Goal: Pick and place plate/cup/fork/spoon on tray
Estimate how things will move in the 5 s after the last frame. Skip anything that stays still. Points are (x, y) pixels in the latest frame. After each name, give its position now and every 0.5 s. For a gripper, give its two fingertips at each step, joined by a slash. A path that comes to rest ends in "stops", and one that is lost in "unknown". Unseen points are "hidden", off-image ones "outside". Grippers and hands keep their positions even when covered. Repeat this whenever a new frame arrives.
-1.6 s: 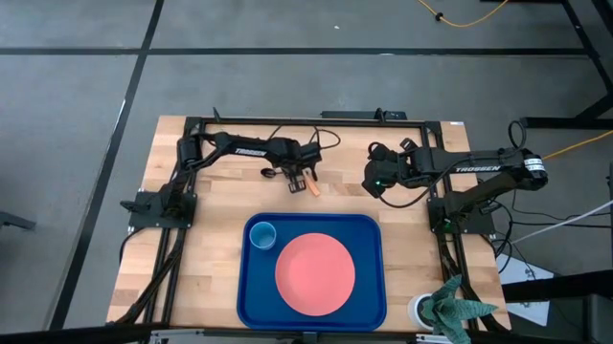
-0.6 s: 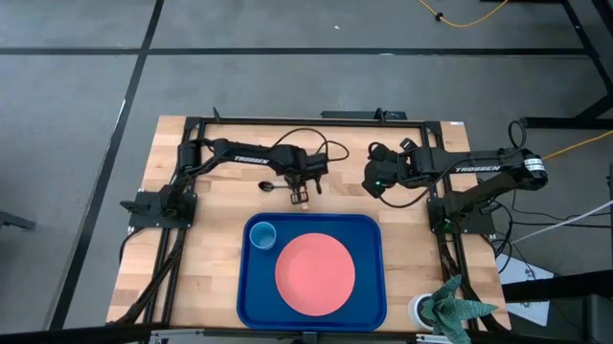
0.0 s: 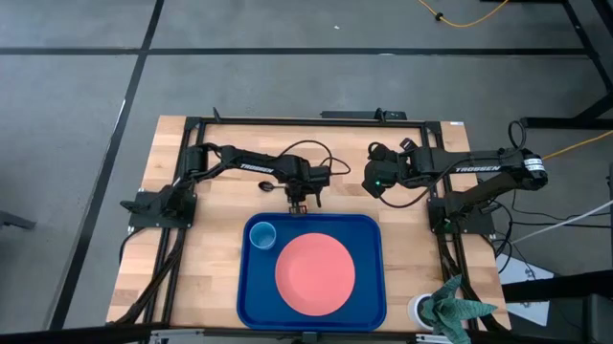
dark metal spoon: (283, 187) (283, 187) (283, 187) (283, 187) (283, 187) (283, 187) (283, 187) (283, 185) (284, 181) (284, 178) (289, 175)
robot's left gripper: (297, 199)/(297, 199) (323, 191)/(323, 191) (297, 186)/(297, 186) (310, 188)/(310, 188) (309, 179)/(309, 179) (304, 168)/(304, 168) (280, 177)/(280, 177) (271, 192)/(271, 192) (261, 197)/(261, 197) (264, 180)/(264, 180) (290, 166)/(290, 166)

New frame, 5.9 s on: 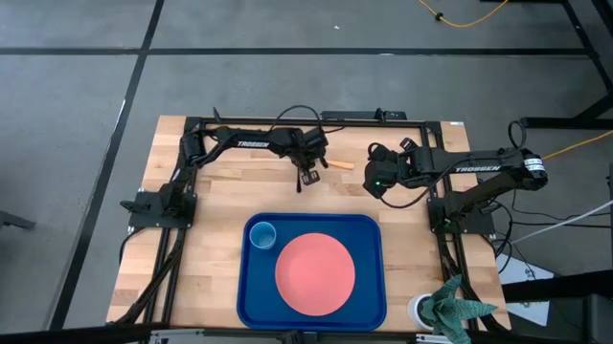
robot's left gripper: (311, 167)/(311, 167) (305, 164)/(305, 164) (306, 159)/(306, 159) (311, 188)/(311, 188) (277, 189)/(277, 189) (242, 172)/(242, 172) (239, 178)/(239, 178) (238, 181)/(238, 181) (237, 186)/(237, 186) stops
robot's right gripper: (380, 164)/(382, 161) (380, 164)/(382, 161) (380, 164)/(383, 161) (380, 166)/(383, 163) (367, 164)/(370, 162) (339, 162)/(341, 159) (305, 152)/(307, 149) (287, 155)/(289, 153) (289, 170)/(291, 168) (293, 171)/(296, 170) (296, 171)/(299, 170)

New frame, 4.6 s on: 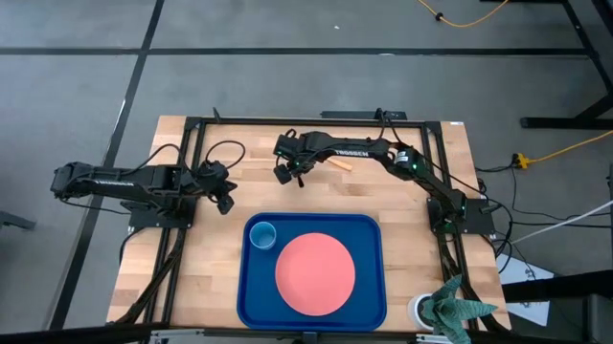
dark metal spoon: (295, 166) (295, 166) (295, 166) (296, 168) (294, 178) (292, 181) (292, 181) hidden hidden (292, 181) (292, 181)
robot's right gripper: (295, 172)/(298, 171) (297, 173)/(299, 172) (296, 175)/(298, 174) (298, 178)/(298, 178) (297, 182)/(297, 182) (289, 171)/(290, 171) (293, 183)/(294, 182) (290, 198)/(293, 195) (273, 192)/(279, 187) (281, 177)/(288, 174) (285, 182)/(291, 178)

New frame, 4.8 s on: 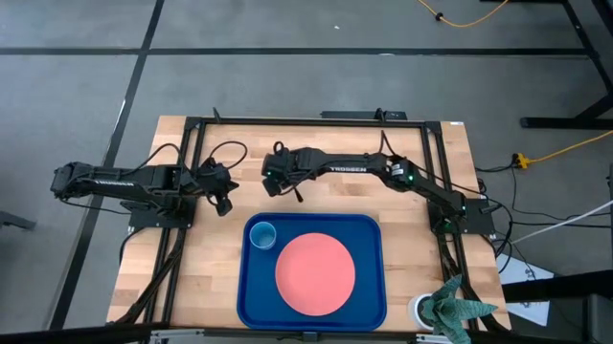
dark metal spoon: (292, 181) (292, 181) (290, 183) (294, 182) (313, 205) hidden hidden hidden hidden hidden hidden
robot's right gripper: (283, 179)/(290, 176) (287, 182)/(293, 178) (287, 183)/(291, 181) (290, 180)/(290, 180) (316, 211)/(316, 210) (342, 252)/(342, 252) (366, 273)/(366, 273) (369, 268)/(372, 268) (367, 269)/(370, 269) (364, 265)/(367, 265) (360, 269)/(369, 269)

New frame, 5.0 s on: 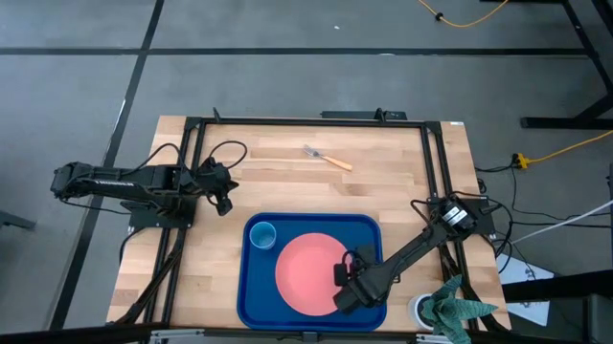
pink plate: (315, 274) (315, 274) (315, 274) (315, 274) (315, 274) (315, 274) (315, 274) (304, 274) stops
robot's right gripper: (360, 269)/(369, 269) (348, 279)/(357, 278) (344, 277)/(352, 277) (344, 268)/(352, 267) (360, 275)/(367, 275) (363, 273)/(370, 273) (361, 272)/(368, 272) (349, 272)/(356, 272) (353, 267)/(360, 266) (341, 235)/(348, 234) (291, 235)/(297, 231)

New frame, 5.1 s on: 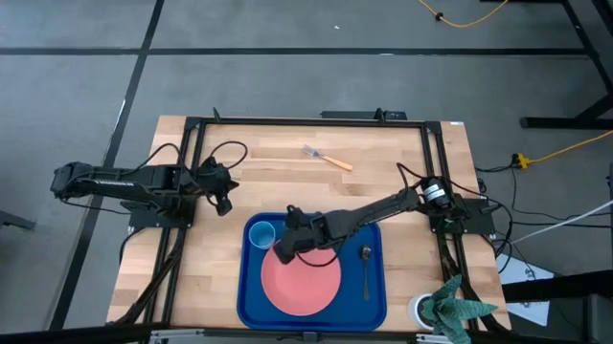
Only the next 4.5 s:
robot's right gripper: (286, 237)/(291, 233) (277, 250)/(282, 245) (272, 247)/(277, 242) (271, 240)/(276, 236) (297, 223)/(302, 219) (325, 191)/(327, 184) (331, 165)/(334, 159) (331, 156)/(334, 151) (334, 160)/(337, 154) (338, 163)/(341, 157)

